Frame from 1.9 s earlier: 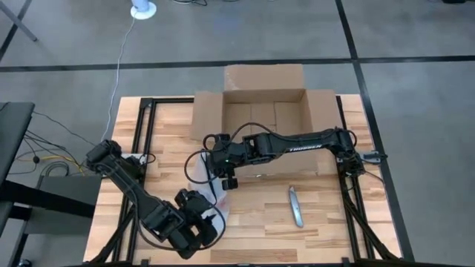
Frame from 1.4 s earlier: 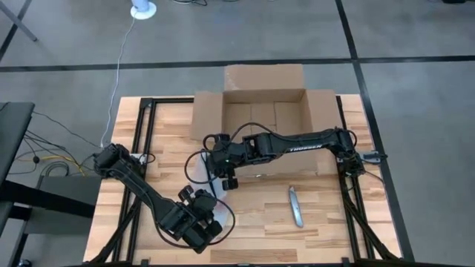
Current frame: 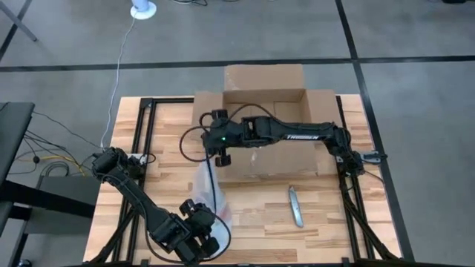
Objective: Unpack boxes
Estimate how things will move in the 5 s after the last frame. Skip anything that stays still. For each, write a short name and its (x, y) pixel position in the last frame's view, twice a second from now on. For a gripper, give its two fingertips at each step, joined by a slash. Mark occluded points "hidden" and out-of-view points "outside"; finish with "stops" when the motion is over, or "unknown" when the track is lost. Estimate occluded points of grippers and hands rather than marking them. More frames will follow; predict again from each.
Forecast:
clear plastic zip bag of items: (212, 206) (212, 207) (211, 209) (204, 209) (191, 209) (182, 209) (183, 209) (167, 206) (157, 205) stops
left gripper: (213, 238)/(215, 241) (208, 241)/(211, 245) (204, 245)/(207, 249) (192, 244)/(195, 249) (175, 239)/(178, 246) (162, 236)/(164, 243) (162, 236)/(164, 243) (162, 236)/(164, 243) (166, 231)/(168, 239) (183, 216)/(185, 224) (203, 195)/(206, 202)
right gripper: (206, 150)/(206, 154) (219, 162)/(220, 167) (232, 174)/(234, 180) (222, 185)/(224, 192) (197, 196)/(199, 202) (178, 204)/(180, 210) (194, 206)/(195, 212) (188, 204)/(190, 210) (194, 198)/(196, 204) (221, 183)/(223, 192) (234, 161)/(238, 177)

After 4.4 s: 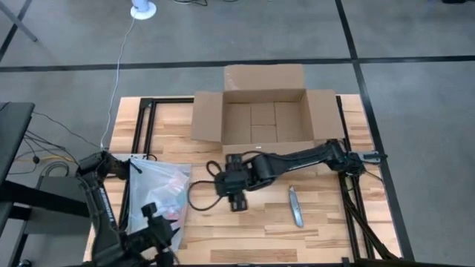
brown cardboard box: (265, 123) (265, 123) (265, 123) (265, 123) (266, 123) (267, 124) (269, 122) (275, 118) (282, 142) (282, 146) (279, 135)
left gripper: (178, 220)/(180, 228) (201, 200)/(203, 208) (210, 172)/(214, 179) (219, 144)/(225, 150) (224, 142)/(229, 146) (228, 146)/(232, 149) (232, 150)/(234, 152) (233, 153)/(236, 156) (242, 162)/(245, 166) (248, 157)/(250, 160) (247, 142)/(249, 145)
right gripper: (219, 188)/(220, 194) (228, 166)/(232, 182) (260, 140)/(260, 157) (291, 114)/(287, 131) (300, 109)/(295, 127) (303, 111)/(298, 129) (309, 110)/(304, 128) (319, 107)/(315, 125) (327, 105)/(325, 123) (318, 118)/(315, 139) (316, 119)/(314, 141)

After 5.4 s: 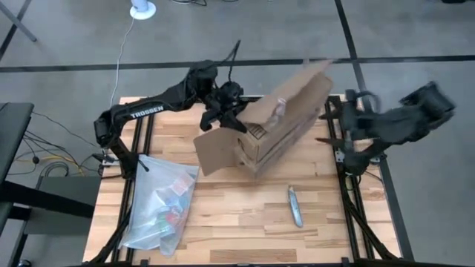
brown cardboard box: (276, 123) (285, 101) (276, 98) (263, 106) (252, 119) (262, 116) (269, 119) (267, 124) (263, 130) (263, 135) (262, 145)
left gripper: (245, 128)/(246, 132) (232, 113)/(234, 117) (239, 95)/(240, 98) (233, 110)/(234, 113) (232, 127)/(234, 130) (243, 136)/(244, 139) (235, 135)/(235, 139) (224, 130)/(224, 136) (235, 140)/(235, 146) (248, 149)/(248, 154) (242, 155)/(242, 161)
right gripper: (318, 117)/(315, 139) (312, 117)/(310, 138) (313, 112)/(309, 131) (314, 113)/(310, 133) (313, 114)/(309, 133) (290, 135)/(287, 154) (270, 139)/(267, 154) (263, 154)/(262, 170) (268, 149)/(266, 166) (277, 132)/(274, 147) (278, 135)/(275, 150)

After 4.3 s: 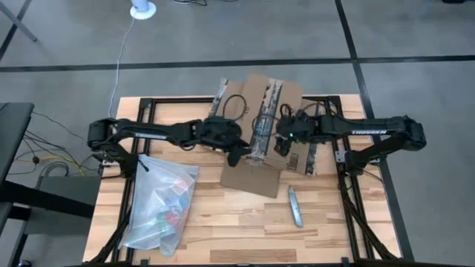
brown cardboard box: (263, 131) (262, 141) (261, 151) (260, 160) (258, 166) (256, 171) stops
silver utility knife: (295, 206) (296, 209) (298, 211) (298, 213) hidden hidden hidden (298, 218) (299, 220) (299, 220) hidden
left gripper: (250, 146)/(250, 151) (245, 153)/(244, 158) (239, 159)/(238, 165) (234, 165)/(233, 171) (233, 165)/(231, 171) (231, 166)/(230, 172) (235, 167)/(233, 173) (232, 152)/(231, 158) (235, 155)/(234, 161) (234, 159)/(233, 165) (233, 161)/(232, 167)
right gripper: (276, 131)/(273, 145) (278, 133)/(275, 149) (279, 136)/(276, 152) (281, 140)/(278, 156) (282, 147)/(280, 162) (282, 153)/(281, 169) (281, 159)/(280, 175) (278, 166)/(278, 184) (279, 171)/(281, 189) (288, 179)/(296, 205) (288, 195)/(297, 220)

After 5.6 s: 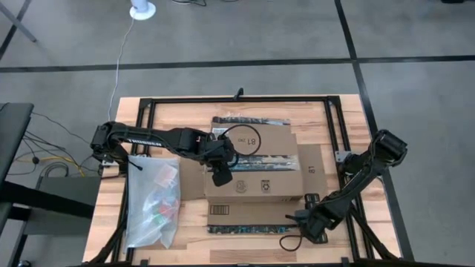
silver utility knife: hidden (321, 222) (306, 211) (279, 191) (266, 182) (265, 181) (264, 181) (264, 183) (265, 185) (266, 184) (263, 171)
left gripper: (232, 164)/(231, 170) (231, 165)/(230, 172) (233, 163)/(231, 176) (242, 159)/(236, 184) (251, 160)/(240, 187) (256, 166)/(244, 189) (261, 170)/(250, 191) (263, 173)/(253, 191) (264, 178)/(258, 190) (263, 180)/(261, 186) (260, 167)/(258, 174)
right gripper: (286, 216)/(295, 237) (302, 215)/(308, 227) (305, 206)/(306, 216) (290, 191)/(287, 201) (281, 184)/(278, 195) (280, 183)/(277, 195) (280, 183)/(276, 195) (280, 184)/(276, 196) (281, 185)/(277, 196) (283, 182)/(279, 196) (286, 162)/(285, 185)

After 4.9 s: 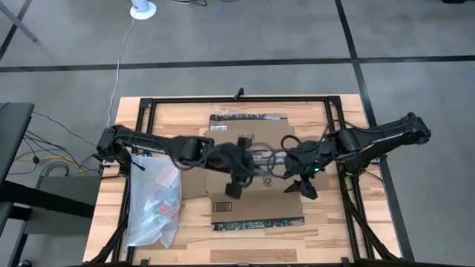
silver utility knife: (263, 174) (265, 162) (267, 148) (266, 135) (269, 116) (275, 105) stops
left gripper: (259, 169)/(258, 176) (263, 157)/(261, 164) (267, 144)/(264, 151) (266, 130)/(264, 138) (270, 111)/(268, 119) (272, 99)/(271, 107) (272, 99)/(270, 107) (271, 99)/(270, 108) (271, 99)/(269, 108) (270, 100)/(269, 110) (269, 100)/(268, 113)
right gripper: (286, 167)/(284, 192) (286, 146)/(285, 162) (285, 139)/(280, 153) (285, 127)/(280, 141) (284, 116)/(281, 132) (282, 100)/(280, 120) (275, 98)/(274, 115) (270, 98)/(270, 114) (269, 98)/(268, 113) stops

